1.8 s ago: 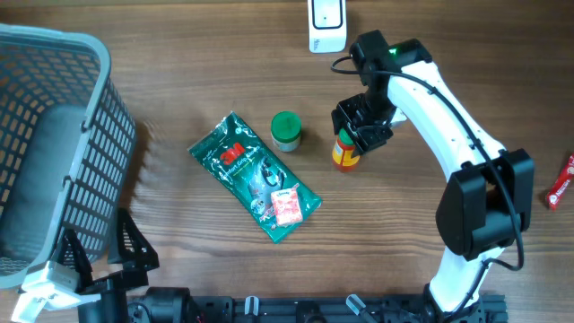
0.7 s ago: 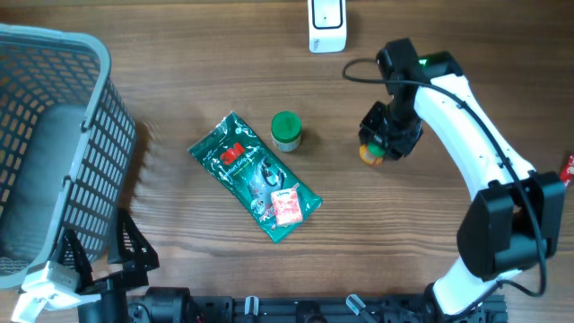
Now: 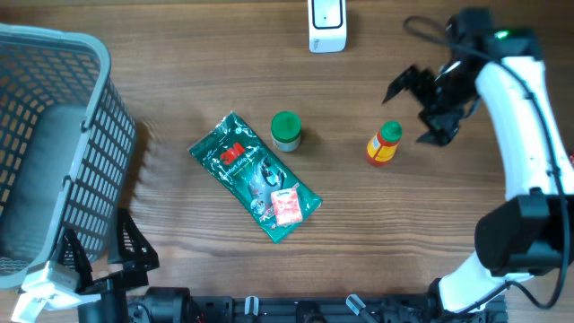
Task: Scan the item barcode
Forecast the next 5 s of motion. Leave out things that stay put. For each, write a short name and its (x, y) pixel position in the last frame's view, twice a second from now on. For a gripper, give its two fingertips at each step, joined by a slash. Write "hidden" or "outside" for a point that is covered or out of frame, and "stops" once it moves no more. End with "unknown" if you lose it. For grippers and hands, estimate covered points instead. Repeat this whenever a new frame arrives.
red sauce bottle with green cap: (383, 145) (383, 145) (378, 140) (355, 163) (333, 183) (321, 189) (329, 192) (336, 185) (373, 180) (376, 161) (360, 149)
robot's left gripper: (71, 228)/(121, 209) (71, 228)/(121, 209) (71, 228)/(121, 209) (71, 228)/(121, 209) (97, 251)/(145, 228) stops
robot's right gripper: (386, 101)/(417, 138) (393, 128)/(409, 167) (363, 125)/(376, 159) (364, 149)/(373, 168) (305, 186)/(315, 200) (299, 181)/(307, 197) (311, 193)/(318, 202) (307, 179)/(318, 186) (362, 172)/(379, 181) (381, 145)/(399, 159) (336, 144)/(339, 145)

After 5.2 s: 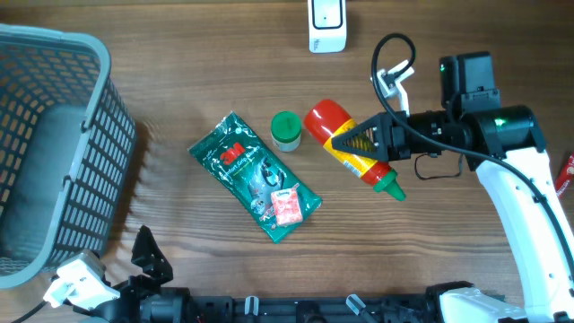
red sauce bottle with green cap: (352, 148) (355, 139) (372, 129) (358, 92) (335, 48) (372, 26) (532, 108) (568, 138) stops
small jar with green lid: (286, 131) (286, 131) (286, 131) (286, 131) (286, 131) (286, 131) (286, 131) (286, 131) (286, 131) (286, 131) (320, 153)
robot's right gripper: (336, 142)/(337, 142) (338, 127)/(348, 134) (363, 117)/(379, 130) (368, 72)/(383, 88) outside (358, 4)/(376, 14) (572, 107)/outside outside (433, 62)/(460, 103) (265, 106)/(304, 124) (292, 147)/(320, 151)

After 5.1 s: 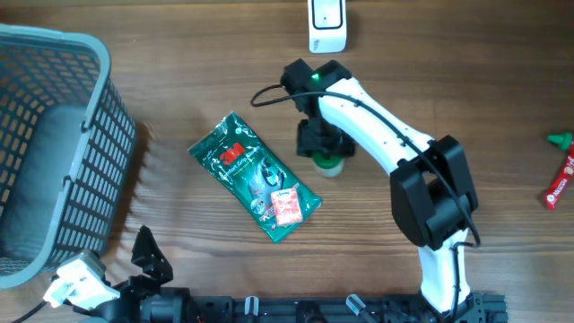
small jar with green lid: (328, 158) (352, 157) (351, 157) (355, 164) (363, 175) stops
robot's right gripper: (314, 155)/(346, 154) (352, 122)/(384, 160) (353, 134)/(355, 174) (345, 166)/(376, 169) (368, 138)/(403, 171) (362, 156)/(369, 195) (349, 168)/(373, 183) (342, 154)/(387, 163) (350, 150)/(392, 169) (348, 146)/(394, 159) (343, 160)/(387, 168)

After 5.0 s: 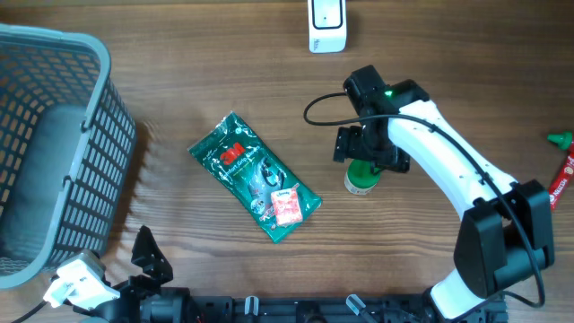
small jar with green lid: (361, 175) (358, 175) (346, 181) (328, 193) (316, 185) (315, 186) (325, 170) (352, 97) hidden hidden (565, 128)
robot's right gripper: (344, 159)/(388, 167) (343, 175)/(380, 181) (342, 179)/(368, 185) (306, 192)/(330, 199) (293, 180)/(314, 190) (293, 181)/(315, 191) (301, 170)/(325, 178) (341, 91)/(368, 98) (333, 5)/(361, 7) outside/(370, 2) (567, 95)/outside

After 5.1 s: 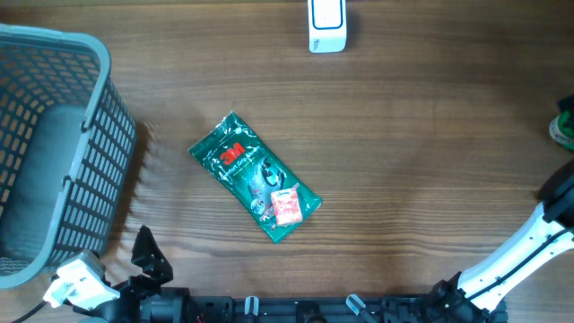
small red and white tissue pack: (287, 206) (287, 206) (287, 206) (287, 206) (287, 206) (287, 206) (287, 206) (288, 210) (278, 218) (269, 230) (268, 235)
robot's right gripper: (567, 114)/outside (559, 101)/outside (345, 108)/(390, 124) (345, 166)/(390, 188) (311, 184)/(335, 220) (278, 194)/(303, 229) (289, 209)/(307, 237) (291, 216)/(298, 229) (289, 222)/(290, 223) (280, 240)/(281, 241) (281, 241)/(281, 242)

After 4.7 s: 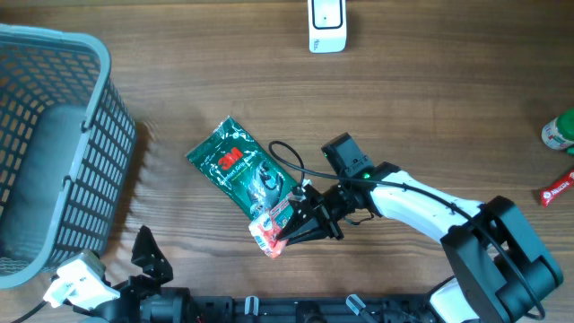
small red and white tissue pack: (268, 235) (268, 235) (280, 212) (300, 175) (320, 133) (329, 54) (328, 9) hidden (551, 171) hidden (553, 173)
robot's right gripper: (281, 241)/(281, 242) (281, 241)/(281, 242) (274, 229)/(274, 230) (312, 180)/(313, 180) (335, 158)/(336, 158) (354, 75)/(354, 75) (335, 7)/(336, 7) (413, 46)/(414, 47) (540, 173)/(540, 174) (505, 136)/(527, 175) (288, 155)/(327, 146)

